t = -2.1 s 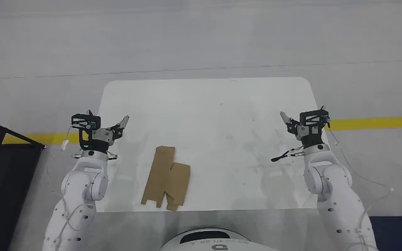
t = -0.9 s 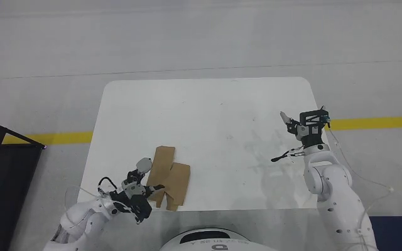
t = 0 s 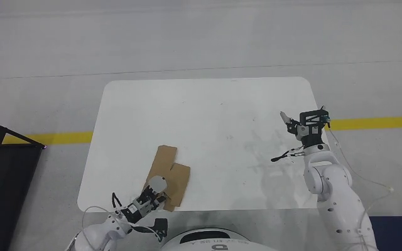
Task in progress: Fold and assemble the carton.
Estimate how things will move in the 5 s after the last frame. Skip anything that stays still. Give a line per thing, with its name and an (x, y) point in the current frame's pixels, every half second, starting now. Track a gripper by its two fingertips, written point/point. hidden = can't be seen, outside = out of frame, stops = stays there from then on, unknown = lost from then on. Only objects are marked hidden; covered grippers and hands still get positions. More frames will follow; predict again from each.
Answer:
brown cardboard carton: (167, 177) (167, 171) (167, 164) (163, 153) (162, 141) (172, 122) (182, 103) (191, 88) (195, 88) (201, 89) (213, 97)
robot's left gripper: (164, 179)/(165, 199) (167, 174)/(167, 184) (171, 172)/(169, 180) (173, 172)/(171, 177) (159, 146)/(159, 146) (169, 138)/(169, 138) (169, 119)/(170, 119) (174, 99)/(174, 99) (161, 88)/(161, 89) (187, 97)/(187, 97) (195, 100)/(195, 100)
robot's right gripper: (280, 113)/(321, 107) (280, 113)/(321, 107) (280, 113)/(321, 107) (280, 113)/(321, 107) (280, 113)/(321, 107) (280, 113)/(321, 107) (280, 113)/(321, 107) (280, 113)/(321, 107) (280, 113)/(321, 107) (274, 112)/(314, 105) (264, 120)/(249, 112)

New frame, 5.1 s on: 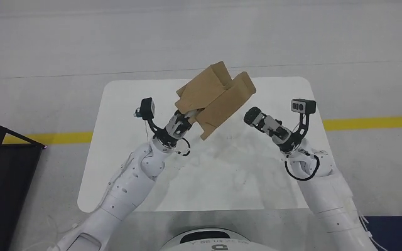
brown cardboard carton: (215, 99) (223, 100) (229, 104) (249, 90) (278, 63) (275, 70) (296, 59) (303, 50) (305, 43) (307, 38) (309, 36)
robot's left gripper: (198, 101)/(198, 102) (209, 103)/(209, 103) (211, 105)/(211, 105) (193, 100)/(195, 113) (164, 87)/(171, 116) stops
robot's right gripper: (268, 118)/(246, 111) (250, 117)/(234, 114) (239, 115)/(232, 114) (254, 101)/(254, 101) (281, 80)/(280, 80) (278, 81)/(277, 81) (301, 91)/(300, 92) (292, 75)/(292, 75) (307, 57)/(306, 58) (313, 59)/(312, 58) (308, 57)/(308, 57)

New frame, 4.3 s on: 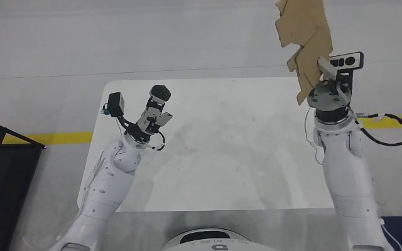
brown cardboard carton: (306, 39) (308, 37) (310, 35) (275, 69) (241, 110) (235, 124) (234, 126) (229, 126) (223, 114) (220, 112) (219, 114)
robot's left gripper: (164, 87)/(171, 116) (164, 87)/(171, 116) (164, 87)/(171, 116) (164, 87)/(171, 116) (166, 77)/(172, 105) (207, 85)/(208, 120) (211, 100)/(209, 132) (215, 113)/(215, 128) (212, 112)/(212, 113) (206, 97)/(206, 98) (211, 101)/(211, 102)
robot's right gripper: (317, 57)/(316, 57) (309, 57)/(308, 57) (308, 57)/(308, 57) (257, 91)/(257, 91) (246, 112)/(246, 111) (236, 137)/(236, 137) (241, 135)/(241, 135) (237, 137)/(237, 136) (235, 139)/(236, 135) (230, 143)/(250, 113) (220, 149)/(241, 116)

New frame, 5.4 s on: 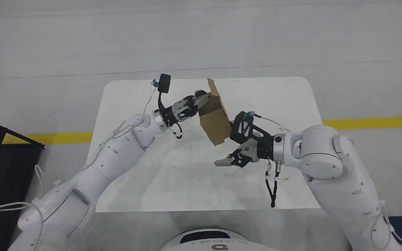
brown cardboard carton: (215, 116) (209, 113) (211, 109) (214, 110) (215, 111) (213, 109) (207, 102) (210, 108) (211, 110) (212, 111) (213, 113)
robot's left gripper: (210, 96)/(210, 96) (214, 96)/(214, 96) (199, 88)/(199, 88) (201, 90)/(201, 90) (202, 90)/(201, 90) (199, 92)/(199, 92) (200, 89)/(200, 89) (209, 95)/(209, 95) (214, 100)/(214, 100) (214, 100)/(214, 100) (210, 97)/(210, 97)
robot's right gripper: (215, 166)/(228, 127) (201, 164)/(215, 126) (230, 136)/(253, 106) (250, 122)/(278, 106) (250, 122)/(278, 106) (249, 123)/(271, 106) (254, 115)/(272, 103) (234, 124)/(254, 108) (223, 125)/(246, 108) (227, 124)/(250, 107) (231, 137)/(250, 112)

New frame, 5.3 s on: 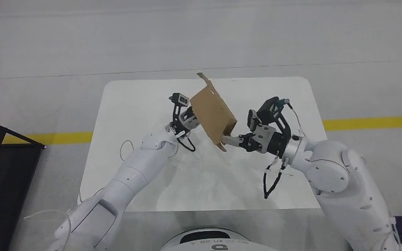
brown cardboard carton: (214, 114) (215, 115) (214, 114) (214, 113) (214, 112) (216, 113) (217, 113) (221, 116) (220, 114) (213, 105) (213, 100)
robot's left gripper: (213, 100)/(213, 100) (217, 105)/(217, 105) (217, 104)/(217, 104) (205, 92)/(205, 92) (219, 102)/(219, 101) (224, 104)/(224, 104) (221, 103)/(220, 103) (225, 107)/(225, 106) (228, 110)/(228, 110) (212, 94)/(212, 93) (216, 96)/(216, 96)
robot's right gripper: (222, 141)/(245, 115) (219, 134)/(246, 112) (219, 130)/(247, 111) (235, 127)/(260, 108) (222, 134)/(249, 113) (218, 132)/(245, 113) (223, 138)/(247, 112) (221, 141)/(248, 115) (217, 132)/(249, 111) (224, 141)/(252, 111) (210, 152)/(235, 118)

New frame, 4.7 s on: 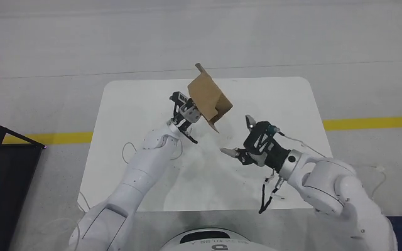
brown cardboard carton: (209, 99) (215, 102) (217, 102) (220, 107) (222, 111) (222, 112) (222, 112) (223, 113) (224, 115) (224, 117) (224, 119)
robot's left gripper: (211, 91)/(211, 91) (216, 96)/(215, 95) (215, 96)/(215, 96) (222, 102)/(222, 102) (227, 111)/(227, 110) (227, 111)/(227, 110) (226, 110)/(225, 110) (226, 110)/(226, 110) (228, 113)/(227, 113) (231, 117)/(231, 117) (230, 118)/(230, 117)
robot's right gripper: (220, 152)/(245, 117) (206, 151)/(228, 120) (206, 146)/(224, 122) (207, 142)/(218, 127) (207, 140)/(217, 126) (215, 131)/(221, 124) (225, 127)/(234, 117) (223, 135)/(252, 109) (225, 130)/(262, 103) (226, 128)/(264, 103) (223, 129)/(261, 105)

